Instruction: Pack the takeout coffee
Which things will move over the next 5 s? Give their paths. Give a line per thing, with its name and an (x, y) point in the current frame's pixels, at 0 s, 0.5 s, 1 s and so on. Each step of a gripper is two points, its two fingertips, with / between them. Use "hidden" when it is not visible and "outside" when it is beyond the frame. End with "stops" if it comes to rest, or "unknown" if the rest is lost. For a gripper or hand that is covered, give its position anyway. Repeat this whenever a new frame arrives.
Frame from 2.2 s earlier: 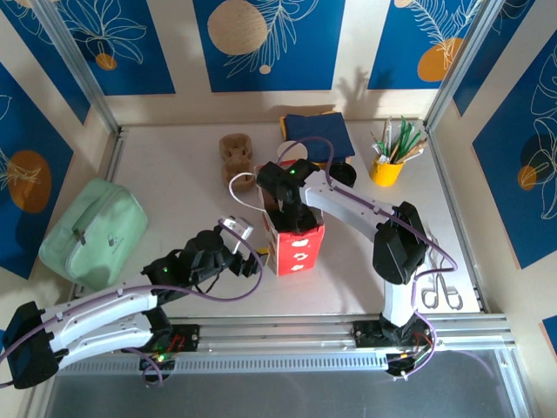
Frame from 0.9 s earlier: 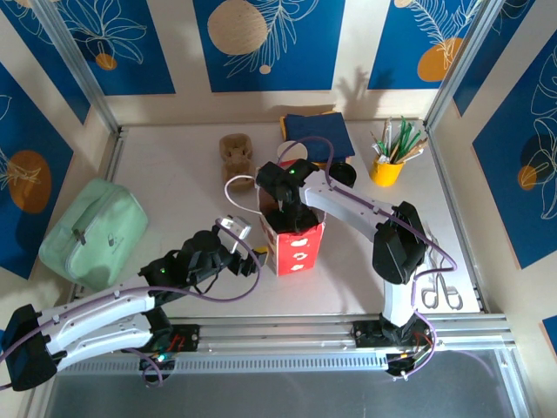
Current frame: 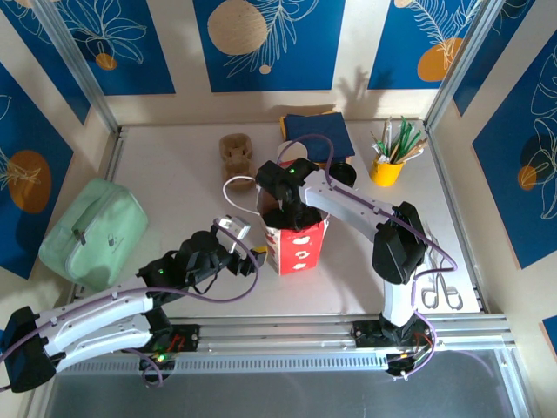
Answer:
robot's left gripper: (240, 229)/(264, 247) (238, 229)/(262, 247) (238, 229)/(262, 248) (239, 230)/(263, 248) (239, 230)/(263, 249) (239, 230)/(263, 249) (239, 230)/(263, 249) (239, 230)/(263, 249) (238, 230)/(262, 248) (234, 229)/(260, 247) (220, 222)/(250, 237)
robot's right gripper: (278, 238)/(309, 230) (278, 236)/(309, 228) (280, 235)/(310, 227) (282, 233)/(308, 226) (284, 231)/(306, 225) (287, 227)/(306, 222) (288, 224)/(305, 220) (286, 214)/(301, 211) (284, 200)/(301, 197) (286, 188)/(305, 184) (316, 170)/(340, 167)

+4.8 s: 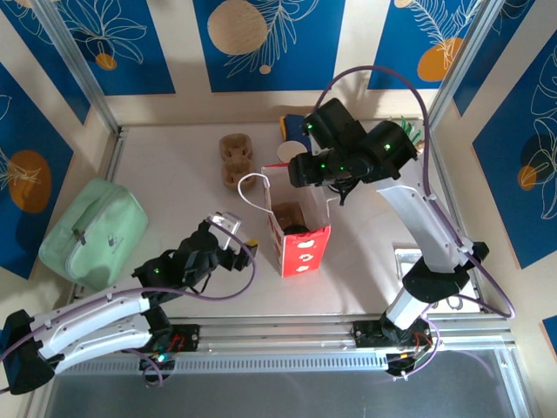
robot's left gripper: (225, 224)/(253, 240) (214, 218)/(246, 231) (211, 217)/(243, 228) (210, 218)/(242, 228) (208, 219)/(240, 229) (207, 219)/(240, 229) (205, 222)/(237, 231) stops
robot's right gripper: (298, 175)/(320, 171) (355, 169)/(380, 171) (387, 165)/(412, 173) (395, 153)/(418, 162) (393, 139)/(414, 147) (394, 133)/(409, 138) (395, 138)/(404, 141) (396, 139)/(403, 142) (397, 142)/(399, 142) (405, 138)/(406, 138) (418, 127)/(419, 128)

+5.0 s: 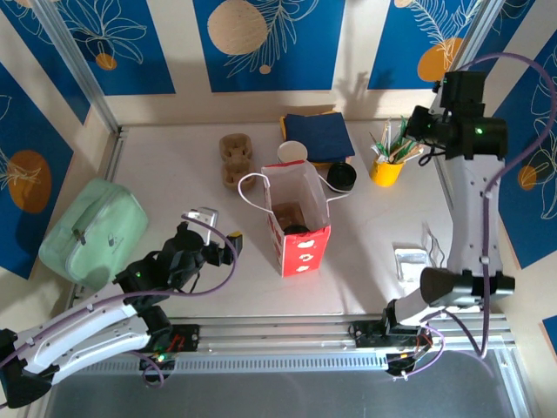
brown wrapped straw: (399, 149) (366, 146) (336, 160) (306, 175) (283, 195) (282, 209) hidden hidden hidden hidden hidden
robot's left gripper: (204, 223)/(236, 232) (205, 224)/(237, 233) (206, 224)/(238, 233) (206, 224)/(238, 233) (206, 224)/(238, 233) (207, 224)/(238, 233) (208, 223)/(240, 233) (205, 220)/(237, 230) (200, 215)/(233, 225) (198, 211)/(232, 222) (195, 213)/(230, 223)
robot's right gripper: (418, 128)/(419, 128) (382, 130)/(383, 130) (343, 144)/(343, 144) (307, 161)/(307, 161) (283, 173)/(283, 173) (274, 172)/(285, 168) (291, 152)/(312, 145) (327, 122)/(348, 121) (316, 127)/(334, 127) (318, 130)/(337, 130) (311, 137)/(332, 137)

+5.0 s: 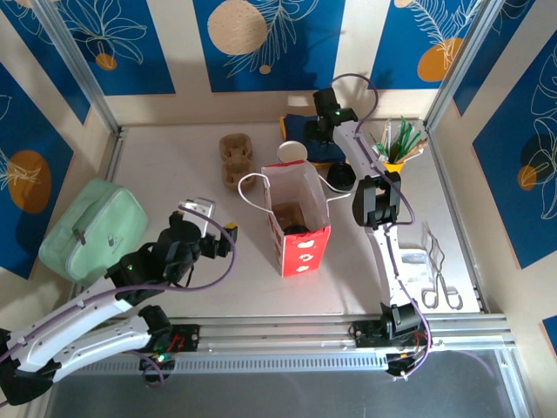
dark blue napkin: (319, 138) (318, 138) (317, 137) (317, 136) (319, 118) (324, 90) (316, 115) (297, 165) (285, 186) (288, 196) (289, 204)
robot's left gripper: (195, 213)/(230, 223) (198, 213)/(232, 224) (198, 213)/(232, 223) (197, 213)/(232, 223) (197, 212)/(231, 221) (203, 212)/(237, 221) (208, 211)/(241, 219) (211, 211)/(243, 219) stops
robot's right gripper: (311, 137)/(332, 137) (311, 143)/(331, 143) (314, 141)/(326, 141) (316, 138)/(323, 139) (324, 117)/(327, 117) (341, 80)/(344, 80) (329, 124)/(331, 126) (305, 181)/(306, 181) (298, 190)/(299, 190) (298, 200)/(299, 200) (297, 205)/(298, 205)

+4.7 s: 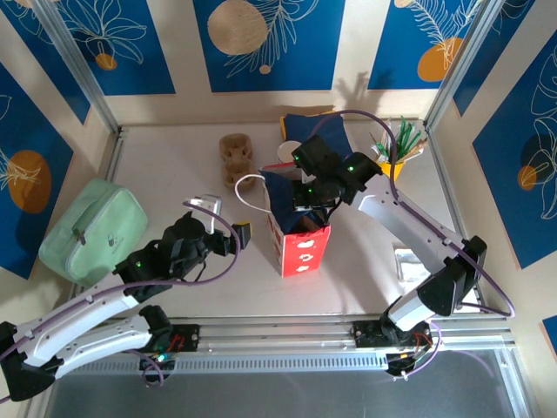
dark blue napkin: (289, 201) (290, 206) (292, 212) (294, 218) stops
robot's right gripper: (299, 203)/(300, 203) (294, 206)/(296, 206) (289, 205)/(297, 203) (289, 201)/(302, 199) (284, 190)/(298, 187) (312, 139)/(333, 138) (342, 106)/(362, 110) (321, 114)/(339, 117) (310, 133)/(333, 134) (307, 141)/(329, 140) (310, 142)/(326, 141)

